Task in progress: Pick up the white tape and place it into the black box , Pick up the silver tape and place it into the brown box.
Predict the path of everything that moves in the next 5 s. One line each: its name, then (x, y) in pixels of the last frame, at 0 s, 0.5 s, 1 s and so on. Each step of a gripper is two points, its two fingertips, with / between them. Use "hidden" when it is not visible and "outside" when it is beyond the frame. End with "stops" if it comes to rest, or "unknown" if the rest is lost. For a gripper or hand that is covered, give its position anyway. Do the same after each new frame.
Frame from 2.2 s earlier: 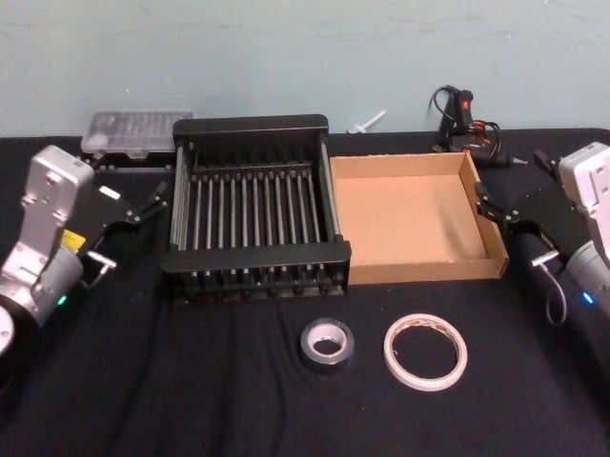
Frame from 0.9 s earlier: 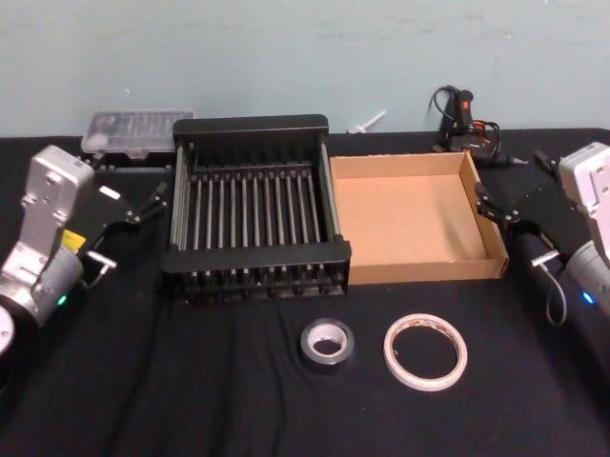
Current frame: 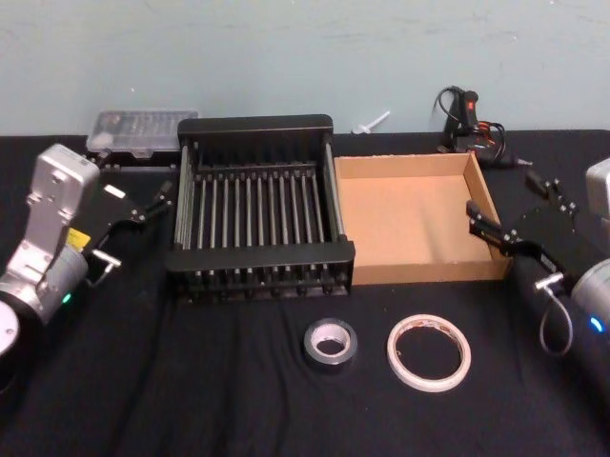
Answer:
white tape roll: (428, 353) (428, 353) (428, 353) (428, 353) (428, 353) (428, 353) (428, 353) (428, 353) (430, 342) (435, 313) (440, 285)
robot's right gripper: (470, 202)/(525, 178) (449, 252)/(500, 227) (436, 306)/(483, 280) (431, 330)/(476, 301) (427, 338)/(472, 309) (425, 341)/(470, 311) (426, 341)/(470, 311) (433, 335)/(461, 316) (446, 329)/(454, 324) (450, 325)/(455, 321) (462, 281)/(467, 278)

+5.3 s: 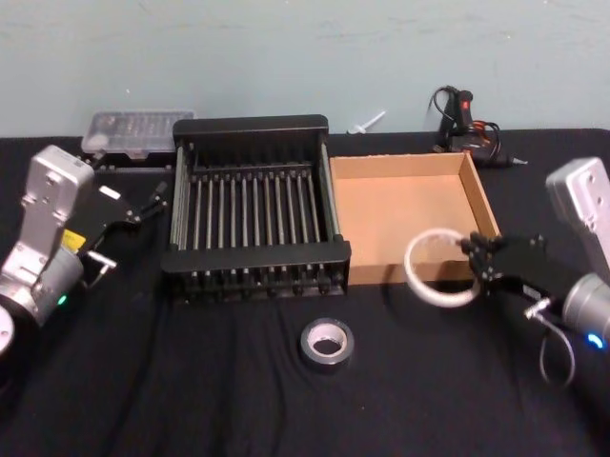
white tape roll: (443, 268) (406, 220) (368, 172) (308, 151) (274, 165) (268, 171) (276, 200) (279, 213) stops
robot's right gripper: (469, 244)/(475, 241) (456, 187)/(461, 184) (402, 144)/(407, 140) (334, 120)/(339, 116) (288, 139)/(293, 135) (286, 145)/(290, 141) (277, 149)/(295, 133) (267, 156)/(304, 125) (266, 158)/(306, 124) (297, 150)/(339, 118) (352, 175)/(398, 144)

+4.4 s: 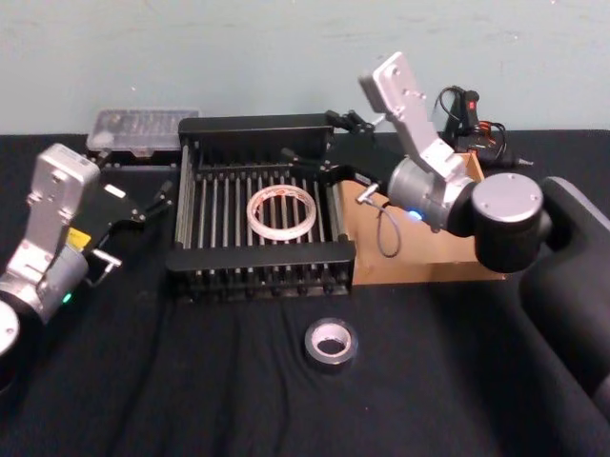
silver tape roll: (329, 346) (329, 346) (329, 346) (329, 346) (329, 346) (329, 346) (329, 346) (329, 346) (329, 346) (335, 337) (337, 335)
robot's right gripper: (284, 150)/(325, 118) (343, 166)/(388, 135) (378, 215)/(424, 186) (374, 267)/(418, 235) (352, 314)/(393, 280) (330, 330)/(369, 292) (326, 336)/(364, 298) (326, 336)/(364, 298) (330, 331)/(360, 302) (341, 321)/(351, 312) (345, 317)/(351, 310)

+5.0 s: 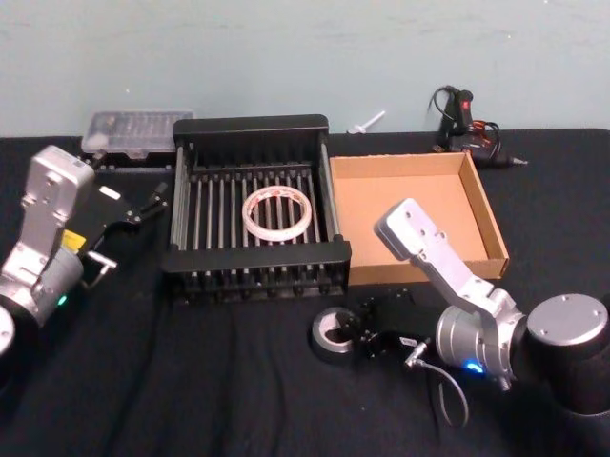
silver tape roll: (337, 335) (381, 301) (424, 268) (439, 200) (421, 162) (404, 180) (405, 194) (404, 202) stops
robot's right gripper: (345, 317)/(351, 310) (380, 299)/(387, 293) (430, 252)/(438, 246) (449, 184)/(458, 180) (430, 148)/(439, 145) (412, 167)/(420, 164) (408, 168)/(421, 163) (397, 171)/(431, 159) (391, 174)/(438, 157) (397, 160)/(444, 143) (420, 153)/(475, 132)

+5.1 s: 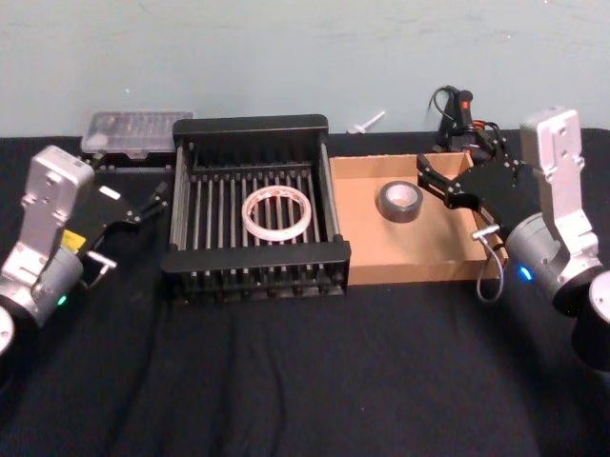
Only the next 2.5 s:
robot's right gripper: (426, 157)/(482, 137) (438, 174)/(494, 156) stops

